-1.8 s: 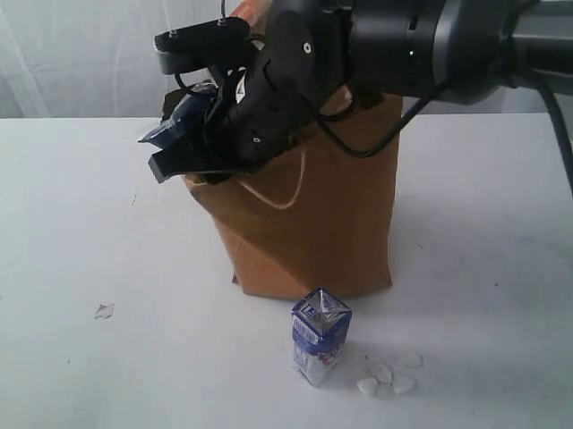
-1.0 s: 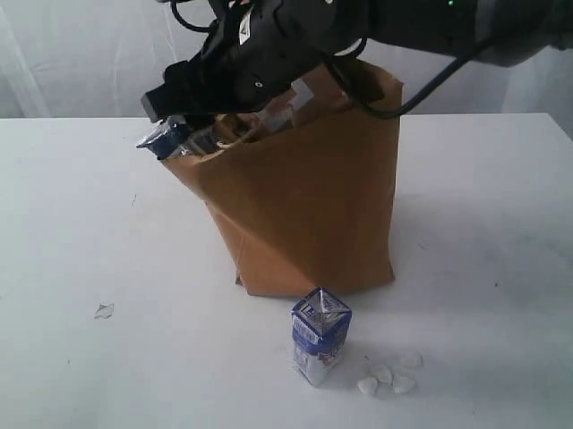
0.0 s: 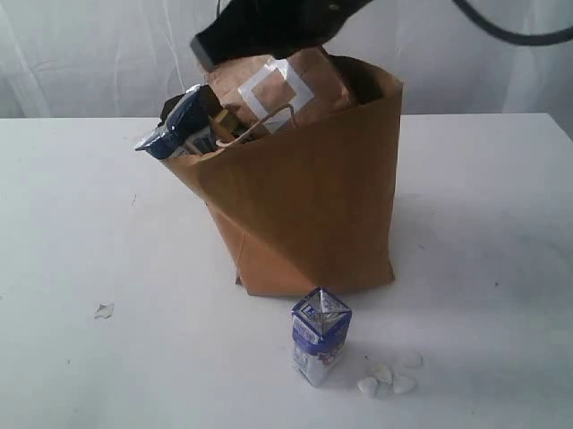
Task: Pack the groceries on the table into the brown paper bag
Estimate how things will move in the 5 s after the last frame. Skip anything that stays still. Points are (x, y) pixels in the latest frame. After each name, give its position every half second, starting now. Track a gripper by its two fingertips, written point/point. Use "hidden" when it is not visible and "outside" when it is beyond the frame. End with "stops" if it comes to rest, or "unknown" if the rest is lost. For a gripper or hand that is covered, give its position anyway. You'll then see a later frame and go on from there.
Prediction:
small blue and white carton: (321, 336) (321, 336) (321, 336) (321, 336) (321, 336) (321, 336) (321, 336) (329, 342) (272, 338) (122, 191) (157, 71)
robot's right gripper: (261, 45)/(270, 40) (351, 143)/(351, 143) (310, 316)/(310, 316) (307, 357)/(340, 328) (296, 349)/(345, 308) (287, 305)/(336, 268) (285, 332)/(330, 296) (306, 344)/(340, 315) (254, 339)/(296, 318) (67, 197)/(125, 194) (159, 47)/(201, 18)

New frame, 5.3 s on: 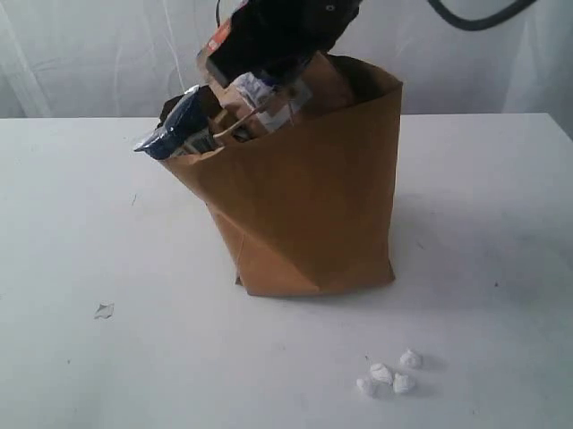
small blue and white carton: (269, 79) (286, 109) (301, 118) (305, 124) (309, 130) stops
robot's right gripper: (256, 65)/(296, 35) (267, 102)/(309, 79) (279, 113)/(324, 93) (312, 104)/(363, 76) (306, 89)/(361, 62) (302, 49)/(338, 33) (405, 38)/(406, 38) (549, 235)/(549, 235) (448, 293)/(448, 293) (410, 330)/(425, 318) (410, 358)/(425, 341)

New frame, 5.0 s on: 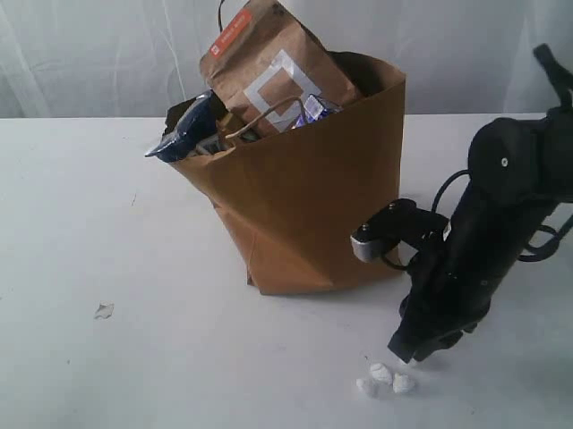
small white lump: (410, 359) hidden hidden hidden (244, 198) hidden hidden hidden hidden hidden hidden
robot's right gripper: (410, 358)/(425, 341) (407, 372)/(420, 355) (425, 390)/(428, 386) (453, 394)/(456, 391) (295, 291)/(298, 291) outside (280, 65)/(295, 65) (300, 29)/(317, 25) outside (527, 282)/(527, 282) (398, 376)/(418, 359)

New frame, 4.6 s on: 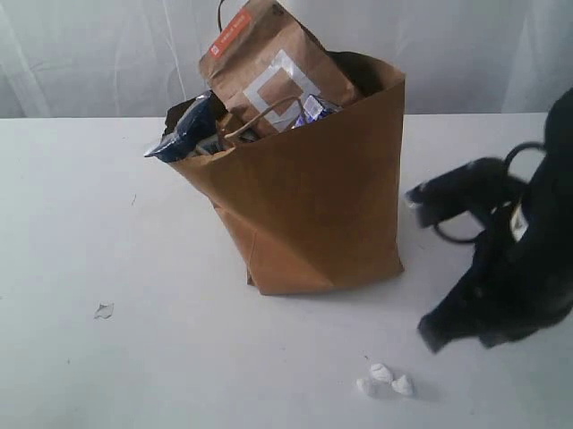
small white lump: (403, 386) hidden hidden (394, 388) (229, 269) (174, 70) hidden hidden hidden hidden hidden
robot's right gripper: (491, 333)/(491, 333) (388, 380)/(409, 362) (405, 396)/(410, 391) (423, 391)/(428, 387) (204, 275)/(211, 272) (150, 18)/(157, 17) (247, 83)/(257, 80) (264, 98)/(281, 91) (369, 28)/(369, 28) (415, 149)/(415, 149) (354, 331)/(354, 331)

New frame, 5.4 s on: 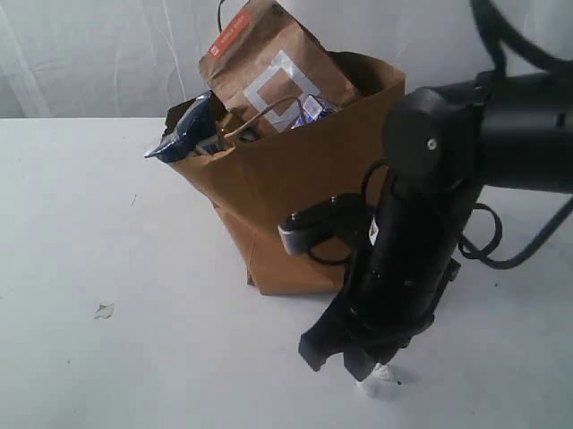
small white lump: (381, 372) (381, 372) (381, 372) (381, 372) (383, 374) (353, 367) (306, 277) (261, 133) (235, 47) hidden hidden
robot's right gripper: (350, 376)/(372, 360) (364, 371)/(384, 353) (347, 357)/(369, 341) (365, 374)/(386, 358) (381, 369)/(385, 366) (384, 376)/(385, 375) (147, 238)/(149, 238) outside (251, 76)/(252, 76) (256, 92)/(272, 90) (292, 106)/(300, 104)

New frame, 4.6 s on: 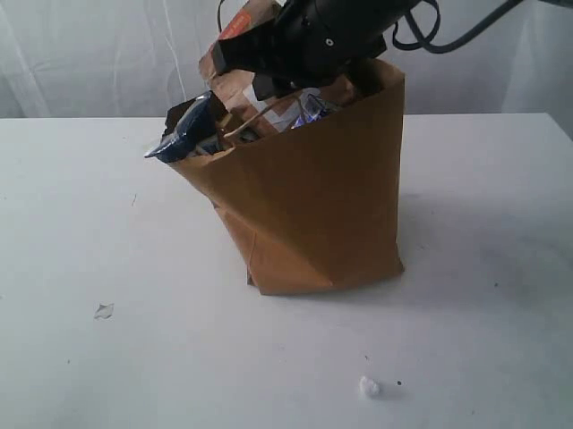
small white lump: (369, 387) (369, 387) (369, 387) (369, 387) hidden hidden hidden hidden (264, 68) hidden hidden
robot's right gripper: (256, 93)/(272, 91) (327, 99)/(329, 98) (444, 283)/(444, 283) (366, 392)/(385, 386) (340, 389)/(376, 379) (358, 405)/(364, 403) (308, 393)/(312, 392) (171, 124)/(176, 123) (254, 42)/(258, 42) (255, 112)/(267, 111) (288, 118)/(295, 115)

